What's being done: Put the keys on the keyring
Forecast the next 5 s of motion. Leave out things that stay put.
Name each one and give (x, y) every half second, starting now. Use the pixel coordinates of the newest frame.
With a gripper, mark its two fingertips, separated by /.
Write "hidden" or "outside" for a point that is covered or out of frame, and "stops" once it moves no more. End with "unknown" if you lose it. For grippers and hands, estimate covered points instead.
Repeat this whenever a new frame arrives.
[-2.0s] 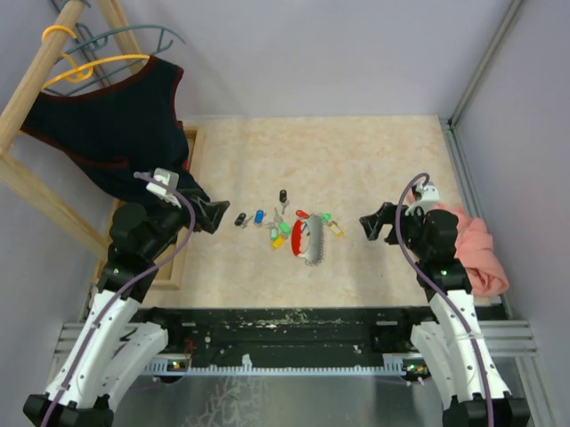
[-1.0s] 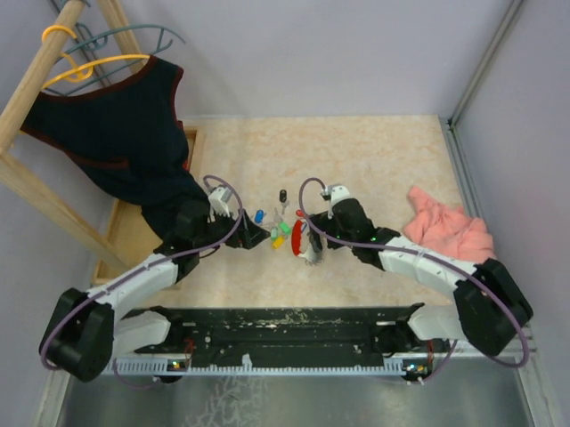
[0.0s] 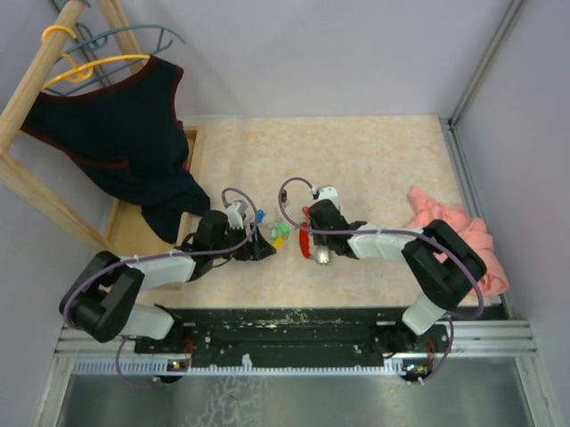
red-handled metal keyring: (315, 241) (323, 246) (317, 245) (310, 244) (299, 235) (286, 228) (281, 226) (282, 229) stops
red-tagged key: (307, 212) hidden hidden hidden hidden hidden hidden hidden (308, 222) stops
robot's left gripper: (260, 250)/(275, 250) (276, 246)/(288, 247) (295, 244)/(302, 243) (303, 243)/(303, 243) (292, 233)/(292, 233) (280, 223)/(280, 223) (274, 225)/(274, 225) (279, 226)/(279, 226) (280, 229)/(280, 229) stops
robot's right gripper: (319, 233)/(329, 230) (325, 238)/(334, 235) (315, 235)/(325, 232) (311, 236)/(321, 232) (311, 229)/(328, 219) (316, 241)/(333, 226) (301, 239)/(310, 226) (294, 237)/(297, 232) (297, 234)/(300, 230) stops

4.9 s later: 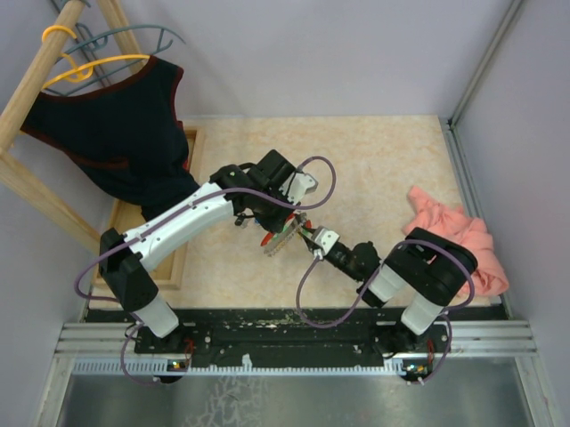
red-handled metal keyring: (284, 232) (284, 232) (284, 232) (284, 232) (284, 232) (284, 232) (284, 234) (283, 236) (281, 238) (281, 243) (294, 241)
robot's left gripper: (280, 231)/(280, 231) (280, 231)/(280, 231) (280, 230)/(280, 230) (280, 230)/(280, 230) (281, 231)/(281, 231) (280, 231)/(280, 231) (281, 232)/(281, 232) (281, 233)/(281, 233) (276, 233)/(276, 233) (270, 239)/(274, 241) (268, 236)/(277, 240)

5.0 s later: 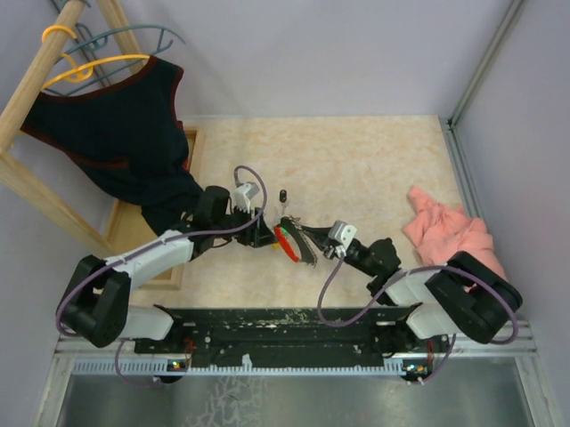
red-handled metal keyring: (295, 241) (298, 254) (299, 252) (298, 249) (296, 254) (295, 258) (293, 259) stops
robot's left gripper: (268, 236)/(278, 240) (280, 227)/(289, 231) (287, 230)/(296, 235) (284, 235)/(287, 243) (287, 236)/(288, 246) (292, 240)/(292, 246) (292, 240)/(293, 245) (294, 242)/(295, 244) (295, 239)/(295, 239) (291, 238)/(291, 238) (290, 243)/(290, 243)
robot's right gripper: (301, 226)/(301, 226) (303, 238)/(303, 238) (305, 237)/(305, 236) (304, 234)/(304, 234) (301, 240)/(301, 240) (297, 240)/(297, 240) (296, 241)/(296, 240) (296, 242)/(296, 242) (298, 241)/(299, 238) (300, 241)/(302, 235) (294, 241)/(295, 235)

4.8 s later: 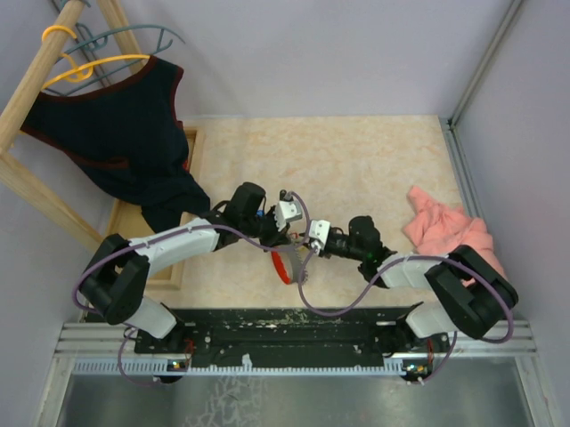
robot's left gripper: (291, 242)/(291, 242) (291, 243)/(291, 243) (289, 243)/(289, 243) (288, 244)/(288, 244) (278, 243)/(282, 253) (282, 241)/(286, 250) (279, 238)/(282, 246) (282, 242)/(284, 248) stops
robot's right gripper: (297, 240)/(299, 234) (291, 243)/(292, 237) (290, 242)/(291, 240) (289, 241)/(289, 241) (290, 243)/(290, 243) (288, 240)/(288, 240) (286, 240)/(286, 239) (286, 240)/(286, 240) (286, 242)/(286, 242) (290, 241)/(291, 238) (290, 243)/(291, 239)

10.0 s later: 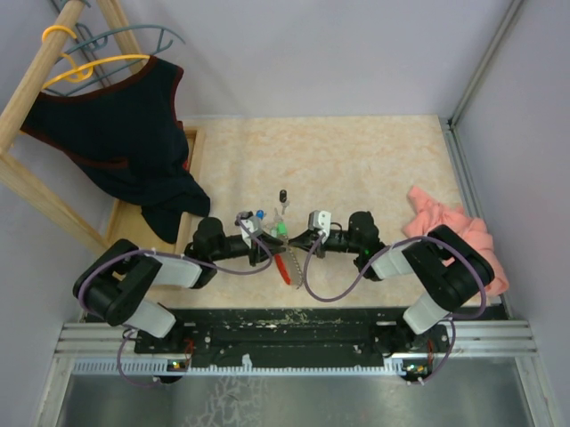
red-handled metal keyring: (288, 265) (288, 265) (287, 265) (283, 264) (269, 259) (264, 256) (262, 255) (262, 254) (262, 257) stops
yellow-tagged key: hidden hidden hidden hidden (277, 241) (277, 241) (277, 242) (287, 241) (292, 240) stops
green-tagged key: (281, 224) (281, 224) (281, 224) (281, 224) (281, 224) (281, 224) hidden (303, 228) hidden hidden hidden
robot's left gripper: (285, 244)/(286, 249) (285, 245)/(286, 247) (285, 246)/(285, 246) (278, 245)/(278, 245) (259, 244)/(259, 244) (253, 241)/(253, 241) (251, 240)/(251, 240) (250, 240)/(250, 240) (253, 243)/(253, 243) stops
robot's right gripper: (288, 242)/(288, 242) (287, 242)/(287, 241) (287, 243)/(287, 243) (286, 237)/(288, 227) (288, 224)/(295, 214) (287, 212)/(295, 203) (271, 224)/(279, 213) (284, 228)/(292, 220) (317, 222)/(327, 217) (293, 242)/(301, 235) (293, 239)/(298, 235)

